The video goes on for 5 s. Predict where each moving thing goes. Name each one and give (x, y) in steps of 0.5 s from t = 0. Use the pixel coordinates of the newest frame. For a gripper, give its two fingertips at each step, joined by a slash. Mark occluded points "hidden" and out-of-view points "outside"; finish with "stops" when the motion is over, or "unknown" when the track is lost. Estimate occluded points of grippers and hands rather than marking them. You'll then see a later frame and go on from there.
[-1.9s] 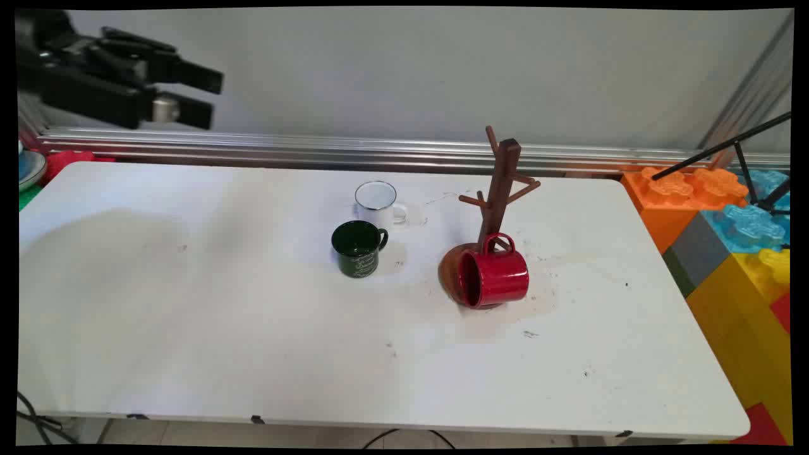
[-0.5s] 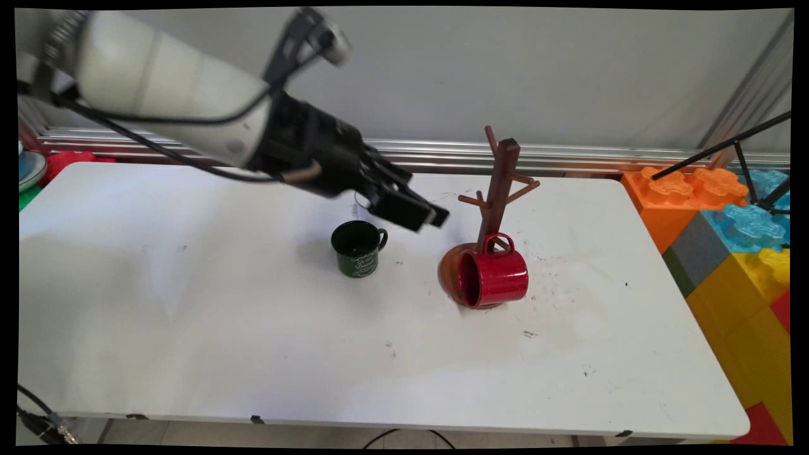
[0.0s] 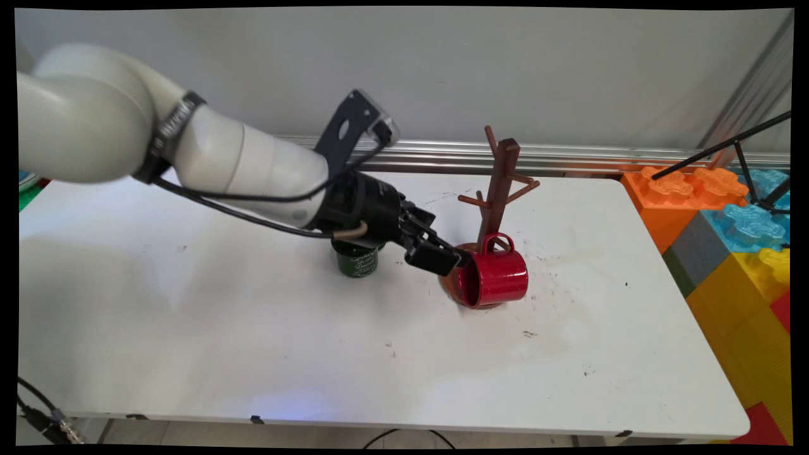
red mug: (493, 274) (493, 274) (493, 274) (493, 274) (494, 274) (496, 273) (498, 272) (502, 271) (506, 271) (510, 270) (519, 269)
black robot gripper: (469, 259)/(434, 219) (473, 283)/(438, 242) (483, 298)/(451, 261) (496, 305)/(464, 270) (509, 310)/(477, 276) (520, 312)/(486, 277) (531, 313)/(496, 278) (532, 307)/(505, 280) (531, 301)/(514, 282) (531, 294)/(523, 284) (541, 293)/(533, 284)

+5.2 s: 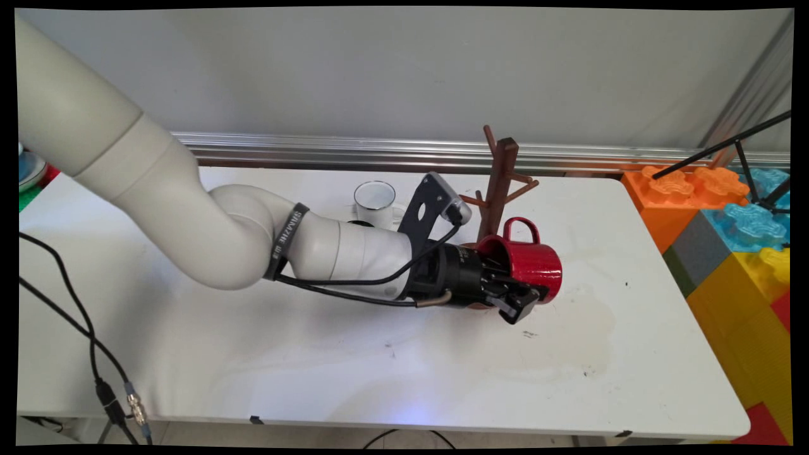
red mug: (522, 268) (517, 273) (498, 268) (471, 250) (444, 254) (397, 245) (335, 235) (322, 255) (335, 276) (350, 297) (357, 304)
black robot gripper: (545, 293)/(537, 284) (541, 302)/(534, 292) (520, 301)/(513, 291) (489, 285)/(484, 275) (457, 294)/(453, 282) (403, 289)/(402, 277) (332, 278)/(334, 268) (318, 296)/(321, 287) (328, 310)/(331, 301) (340, 323)/(343, 316) (349, 335)/(352, 318)

